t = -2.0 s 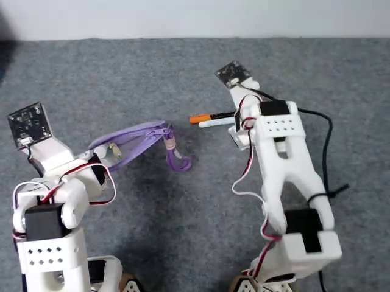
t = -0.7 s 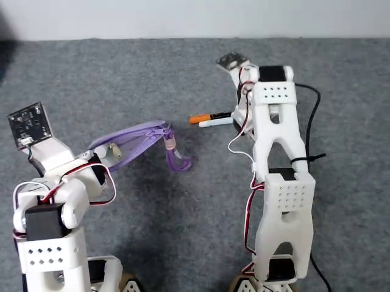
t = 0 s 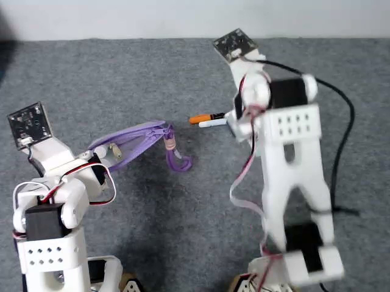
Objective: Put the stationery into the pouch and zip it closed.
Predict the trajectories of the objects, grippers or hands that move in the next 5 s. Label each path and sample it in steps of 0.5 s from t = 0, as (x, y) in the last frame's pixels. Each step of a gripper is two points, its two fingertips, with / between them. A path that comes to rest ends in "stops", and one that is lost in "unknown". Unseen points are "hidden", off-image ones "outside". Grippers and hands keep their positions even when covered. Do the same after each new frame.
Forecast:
purple zipper pouch: (129, 146) (129, 146) (129, 146) (129, 146) (128, 145) (129, 147) (129, 147) (122, 146) (120, 150) stops
light blue eraser: hidden (154, 143) (133, 140) (117, 137) (115, 135) (122, 147) (122, 158) (120, 149) (128, 148) stops
left gripper: (91, 155)/(96, 157) (91, 155)/(96, 157) (91, 155)/(96, 157) (91, 155)/(96, 157) (91, 155)/(96, 157) (92, 154)/(96, 157) (91, 155)/(96, 157) (81, 153)/(86, 155) stops
right gripper: (240, 127)/(255, 121) (167, 140)/(187, 127) (118, 140)/(138, 127) (102, 135)/(122, 124) (99, 132)/(118, 120) (152, 128)/(174, 116) (221, 104)/(251, 97) (232, 106)/(258, 100) (218, 121)/(237, 108) (211, 128)/(225, 109) (211, 129)/(219, 113)

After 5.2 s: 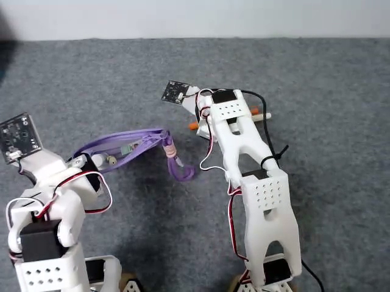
purple zipper pouch: (119, 151) (119, 151) (119, 151) (119, 151) (119, 151) (118, 146) (116, 139) (116, 139) (116, 139) (110, 140) (104, 141)
orange and black marker: (224, 119) (225, 153) (230, 149) (214, 120) (197, 119) (157, 98) (101, 63) (94, 78) (101, 86) (90, 99) (79, 111)
white pastel pen: (235, 122) (232, 158) (225, 177) (203, 174) (204, 174) hidden hidden hidden hidden hidden hidden
left gripper: (80, 155)/(85, 157) (80, 155)/(85, 157) (80, 155)/(85, 157) (80, 155)/(85, 157) (80, 155)/(85, 157) (80, 149)/(85, 151) (80, 138)/(85, 141) (80, 138)/(85, 141) (80, 138)/(85, 141) (73, 142)/(78, 145) (66, 146)/(71, 149)
right gripper: (211, 130)/(216, 114) (208, 147)/(214, 139) (209, 139)/(217, 131) (205, 105)/(214, 101) (187, 102)/(201, 100) (145, 83)/(163, 79) (87, 52)/(107, 45) (79, 67)/(96, 61) (87, 75)/(108, 60) (120, 100)/(141, 88) (153, 126)/(173, 117)

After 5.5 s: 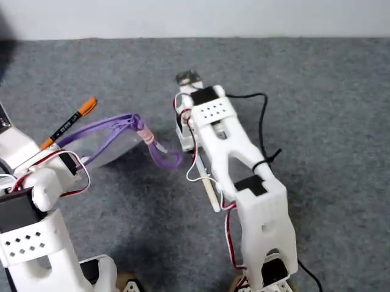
purple zipper pouch: (97, 142) (97, 142) (97, 142) (97, 142) (97, 142) (97, 142) (97, 142) (98, 142) (112, 146) (120, 148) (120, 149)
white pastel pen: (204, 174) (207, 175) (178, 162) (141, 145) (104, 128) (79, 100) (100, 128) hidden hidden hidden hidden
left gripper: (58, 150)/(63, 153) (58, 150)/(63, 153) (58, 150)/(63, 153) (58, 150)/(63, 153) (58, 150)/(63, 153) (58, 150)/(63, 153) (58, 150)/(63, 153) (59, 150)/(64, 153) (76, 153)/(81, 156) (87, 155)/(92, 158) (88, 155)/(93, 158)
right gripper: (186, 151)/(206, 145) (193, 153)/(204, 149) (163, 135)/(175, 130) (125, 113)/(140, 106) (87, 90)/(104, 82) (52, 69)/(67, 58) (79, 99)/(99, 79) (97, 126)/(124, 95) (112, 142)/(139, 111) (118, 144)/(147, 112) (119, 142)/(149, 109)

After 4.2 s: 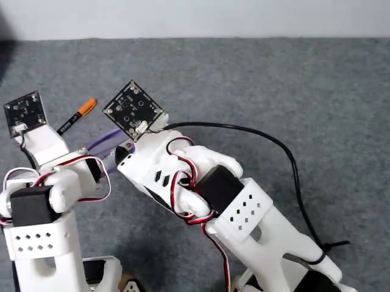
purple zipper pouch: (120, 148) (120, 148) (121, 152) (122, 157) (122, 161) (121, 162) (122, 158) (127, 145) (131, 137) stops
orange and black marker: (69, 123) (69, 123) (69, 123) (69, 123) (69, 123) (69, 123) (69, 123) (69, 123) (69, 123) (69, 124) (60, 124)
white pastel pen: hidden hidden hidden hidden hidden hidden (104, 158) (112, 147) (119, 139) stops
left gripper: (87, 155)/(92, 158) (88, 155)/(92, 158) (88, 155)/(93, 158) (88, 155)/(93, 158) (88, 155)/(93, 158) (71, 159)/(111, 147) (36, 167)/(87, 139) (29, 146)/(73, 131) (35, 127)/(70, 127) (48, 124)/(76, 130) (49, 123)/(68, 130)
right gripper: (118, 147)/(145, 116) (118, 142)/(148, 110) (121, 146)/(148, 109) (122, 153)/(146, 114) (121, 160)/(138, 141) (126, 162)/(135, 152) (124, 150)/(133, 144) (133, 137)/(141, 133) (140, 129)/(148, 125) stops

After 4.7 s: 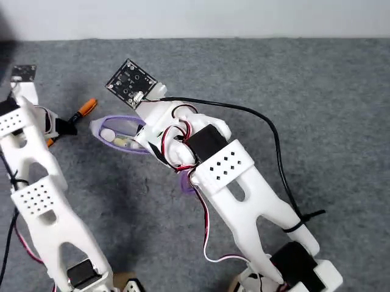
purple zipper pouch: (131, 137) (131, 136) (131, 134) (134, 131) (137, 127) (140, 121) (137, 124) (124, 138) (112, 151) (100, 153) (61, 151)
orange and black marker: (69, 125) (54, 123) (47, 127) (71, 153) (98, 177) (126, 191) (114, 185) (114, 188) (114, 190) (116, 193) (117, 193)
white pastel pen: (119, 139) (119, 138) (121, 137) (126, 135) (133, 131) (139, 124) (139, 124) hidden hidden (99, 151) hidden
left gripper: (54, 123)/(77, 131) (46, 123)/(62, 129) (44, 129)/(54, 133) (65, 158)/(74, 164) (90, 183)/(99, 190) (115, 192)/(132, 197) (81, 189)/(125, 190) (75, 172)/(106, 172) (69, 155)/(86, 155) (62, 148)/(69, 150) (24, 152)/(30, 155)
right gripper: (140, 129)/(148, 125) (141, 128)/(149, 125) (142, 127)/(150, 123) (145, 124)/(153, 120) (149, 119)/(157, 115) (154, 113)/(162, 109) (150, 116)/(158, 112) (135, 129)/(143, 124) (120, 142)/(129, 137) (142, 134)/(166, 122) (165, 148)/(194, 134)

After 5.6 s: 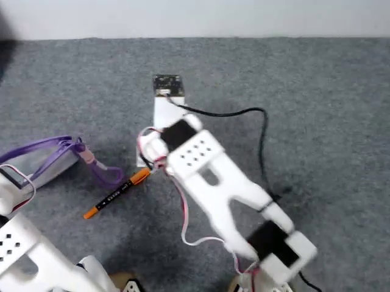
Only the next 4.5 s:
purple zipper pouch: (35, 163) (35, 175) (40, 178) (50, 174) (78, 165) (95, 157) (105, 150) (108, 152) stops
light blue eraser: hidden hidden hidden hidden (65, 155) (74, 152) (91, 147) stops
orange and black marker: (117, 193) (117, 193) (124, 195) (148, 190) (180, 169) (192, 145) (191, 117) (197, 116) (174, 129) (119, 124)
white pastel pen: hidden hidden (37, 186) (47, 180) (74, 166) (93, 160) (107, 159) (107, 159) (107, 159) hidden
left gripper: (1, 170)/(7, 173) (4, 183)/(10, 185) (9, 186)/(15, 188) (17, 179)/(23, 181) (38, 162)/(44, 164) (55, 151)/(61, 153) (69, 145)/(75, 147) stops
right gripper: (145, 165)/(172, 161) (132, 170)/(154, 174) (133, 171)/(149, 177) (151, 161)/(161, 163) (183, 139)/(194, 140) (194, 109)/(208, 109) (191, 73)/(210, 73) (196, 74)/(216, 73) (169, 97)/(190, 94) (108, 109)/(129, 101)

